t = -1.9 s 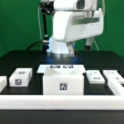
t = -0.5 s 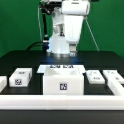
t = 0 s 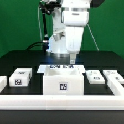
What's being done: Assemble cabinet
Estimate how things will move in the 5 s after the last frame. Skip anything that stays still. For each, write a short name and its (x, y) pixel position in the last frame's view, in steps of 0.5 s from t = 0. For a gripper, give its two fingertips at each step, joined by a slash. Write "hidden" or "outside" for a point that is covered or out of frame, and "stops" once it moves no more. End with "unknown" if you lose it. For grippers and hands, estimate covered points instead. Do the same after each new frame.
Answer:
white cabinet body: (63, 80) (63, 80) (63, 80) (63, 80) (61, 80) (60, 80) (63, 82) (82, 85) (95, 85) (96, 85) (96, 85)
gripper: (72, 63)/(72, 57) (73, 65)/(73, 59) (70, 75)/(70, 67) (70, 74)/(71, 69) (70, 72)/(70, 71) (70, 72)/(70, 71) (70, 71)/(70, 71) (83, 75)/(83, 75) (99, 75)/(98, 75) (99, 77)/(99, 76) (100, 81)/(97, 74)

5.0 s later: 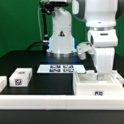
white cabinet door with handle: (114, 77) (114, 77) (114, 77) (114, 77) (114, 77) (114, 77) (114, 77) (114, 77) (114, 76) (107, 71) (101, 65)
gripper: (100, 81)/(97, 74) (100, 81)/(97, 73) (103, 69)/(99, 62) (119, 61)/(113, 56) (116, 64)/(111, 58) (117, 73)/(112, 66) (115, 78)/(111, 71) (113, 75)/(112, 74) (113, 75)/(113, 74) (112, 72)/(112, 71) (99, 60)/(98, 59)

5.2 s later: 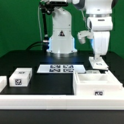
white cabinet door with handle: (98, 63) (96, 64) (96, 64) (96, 65) (97, 66) (99, 68) (100, 70) (100, 72) (102, 76) (104, 79) (104, 79)
gripper: (97, 60)/(97, 59) (95, 61)/(95, 60) (94, 61)/(94, 61) (95, 62)/(95, 61) (96, 64)/(95, 63) (97, 64)/(97, 64) (98, 66)/(98, 66) (98, 67)/(98, 66) (99, 73)/(99, 72) (101, 76)/(101, 75) (101, 77)/(101, 74)

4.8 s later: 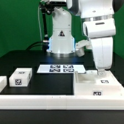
white cabinet door with handle: (95, 77) (95, 77) (95, 77) (95, 77) (95, 77) (95, 77) (95, 77) (95, 77) (96, 77) (91, 72) (84, 67)
gripper: (101, 76)/(101, 75) (105, 67)/(103, 62) (103, 64)/(101, 59) (102, 65)/(100, 60) (97, 65)/(96, 60) (96, 68)/(94, 62) (97, 77)/(95, 70) (96, 77)/(95, 72) (95, 75)/(95, 74) (92, 71)/(92, 70) (83, 64)/(83, 63)

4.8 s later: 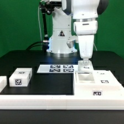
white cabinet door with handle: (86, 67) (83, 67) (80, 67) (73, 70) (77, 66) (81, 64) (84, 64) (86, 64) (85, 65) (83, 66) (83, 67)
gripper: (86, 64)/(86, 64) (84, 64)/(84, 63) (81, 64)/(81, 63) (71, 68)/(71, 67) (77, 62)/(77, 61) (79, 62)/(79, 62) (81, 62)/(81, 62) (86, 62)/(86, 61) (83, 62)/(83, 62) (83, 63)/(83, 63) (83, 64)/(83, 63)

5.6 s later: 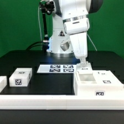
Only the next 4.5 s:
white cabinet door with handle: (84, 68) (84, 68) (84, 69) (84, 70) (85, 73) (86, 76) (87, 78) (87, 79) stops
gripper: (84, 66)/(84, 65) (83, 66)/(83, 66) (82, 66)/(82, 66) (83, 67)/(83, 67) (84, 69)/(84, 69) (85, 73)/(85, 73) (86, 75)/(86, 74) (86, 75)/(86, 75) (84, 62)/(83, 59) (82, 61)/(82, 57)

